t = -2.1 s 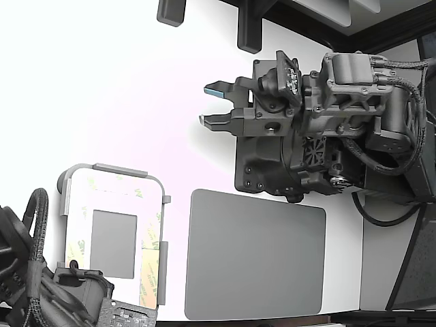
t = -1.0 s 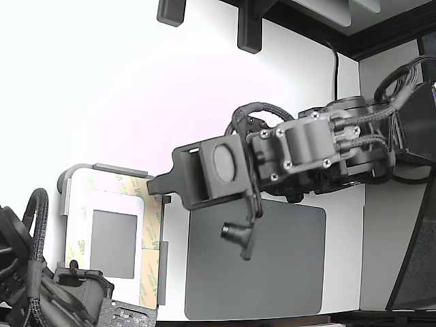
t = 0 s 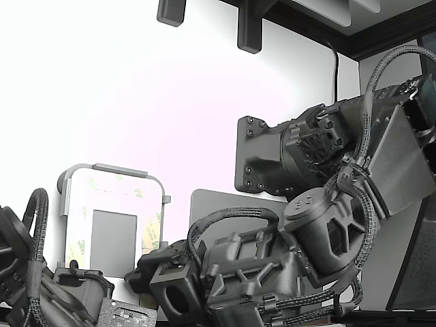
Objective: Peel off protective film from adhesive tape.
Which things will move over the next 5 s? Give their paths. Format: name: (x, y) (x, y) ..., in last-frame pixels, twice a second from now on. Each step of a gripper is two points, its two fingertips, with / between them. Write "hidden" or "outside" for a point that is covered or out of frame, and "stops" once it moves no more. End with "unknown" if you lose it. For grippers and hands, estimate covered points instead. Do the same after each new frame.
right gripper: (127, 277)/(125, 279) (123, 287)/(121, 289) (124, 287)/(122, 289) (127, 289)/(125, 291) stops

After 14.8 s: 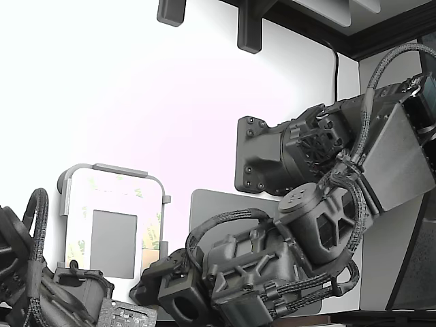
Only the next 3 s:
right gripper: (131, 291)/(129, 294) (131, 289)/(129, 293) (130, 286)/(128, 291) (129, 284)/(127, 288) (129, 276)/(127, 283) (162, 246)/(155, 257) (186, 195)/(182, 173)

